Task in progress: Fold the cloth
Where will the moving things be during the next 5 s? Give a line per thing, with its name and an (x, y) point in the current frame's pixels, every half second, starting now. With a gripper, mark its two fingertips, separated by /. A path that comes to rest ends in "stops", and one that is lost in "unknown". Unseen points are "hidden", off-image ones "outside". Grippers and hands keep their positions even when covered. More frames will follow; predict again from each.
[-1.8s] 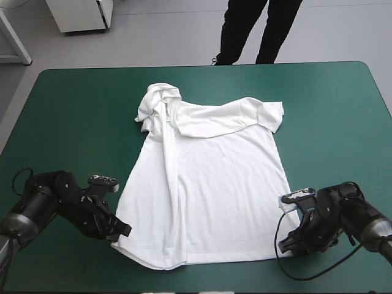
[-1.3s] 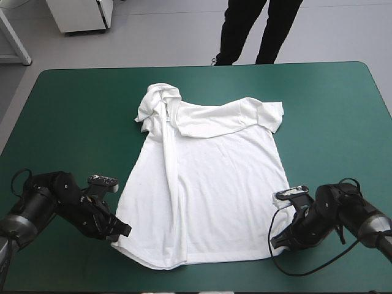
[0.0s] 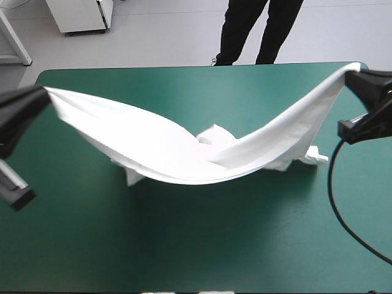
white T-shirt: (199, 140) (194, 152) (202, 101) (214, 37) (208, 50) (199, 76) (213, 117) (223, 154) (222, 174) stops
left gripper: (47, 94)/(45, 89) outside outside outside outside (109, 60)/(110, 56) (114, 135)/(114, 131) (116, 208)/(116, 203) (114, 259)/(114, 253) (114, 264)/(112, 253) (110, 232)/(112, 216)
right gripper: (346, 78)/(349, 73) outside outside outside outside (288, 54)/(289, 50) (311, 136)/(312, 132) (327, 213)/(329, 208) (325, 258)/(328, 253) (321, 264)/(327, 253) (331, 243)/(329, 224)

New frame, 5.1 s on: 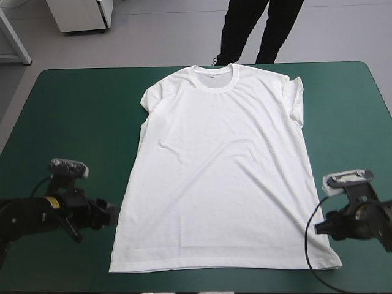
white T-shirt: (221, 176) (221, 176) (221, 176) (221, 176) (221, 176) (221, 176) (221, 176) (222, 178) (210, 153) (206, 104) (209, 107)
left gripper: (110, 223)/(112, 206) (131, 149)/(138, 145) (143, 139)/(149, 139) (146, 141)/(151, 141) (147, 142)/(151, 141) (149, 143)/(152, 141) (149, 144)/(152, 142) (136, 129)/(140, 127) (105, 96)/(108, 92) (86, 51)/(88, 46) (97, 74)/(99, 70)
right gripper: (334, 237)/(330, 216) (301, 154)/(313, 150) (293, 132)/(302, 130) (292, 133)/(303, 133) (291, 137)/(305, 139) (295, 140)/(303, 141) (288, 141)/(292, 141) (298, 117)/(301, 116) (313, 86)/(315, 83) (323, 52)/(325, 48) (317, 68)/(319, 65)

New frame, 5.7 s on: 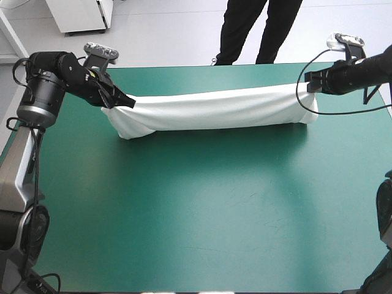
white T-shirt: (214, 111) (209, 132) (209, 158) (209, 171) (208, 173) (208, 173) (208, 173) (208, 173) (206, 173) stops
left gripper: (112, 107)/(115, 104) (112, 151)/(115, 149) (113, 200)/(117, 197) (111, 211)/(116, 206) (111, 188)/(116, 176) (111, 178)/(116, 160) (111, 178)/(116, 160) (113, 178)/(118, 160) (111, 181)/(118, 162) (107, 186)/(116, 164) (103, 187)/(111, 165)
right gripper: (309, 91)/(311, 88) (306, 139)/(309, 136) (302, 187)/(308, 185) (302, 193)/(317, 191) (309, 184)/(327, 182) (307, 171)/(324, 170) (306, 173)/(319, 174) (309, 168)/(312, 168) (290, 157)/(294, 157) (266, 165)/(271, 163) (272, 157)/(281, 154)

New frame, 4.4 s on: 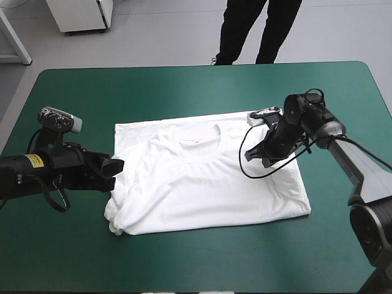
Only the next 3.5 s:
left gripper: (108, 186)/(118, 164) (104, 187)/(112, 165) (99, 188)/(107, 166) (95, 190)/(101, 167) (98, 232)/(105, 209) (101, 236)/(112, 227) (107, 231)/(117, 228) (112, 227)/(122, 227)
right gripper: (265, 167)/(269, 165) (271, 159)/(279, 156) (276, 151)/(288, 147) (281, 143)/(298, 138) (313, 198)/(311, 179) (317, 209)/(312, 189) (313, 209)/(314, 194) (308, 208)/(316, 199)

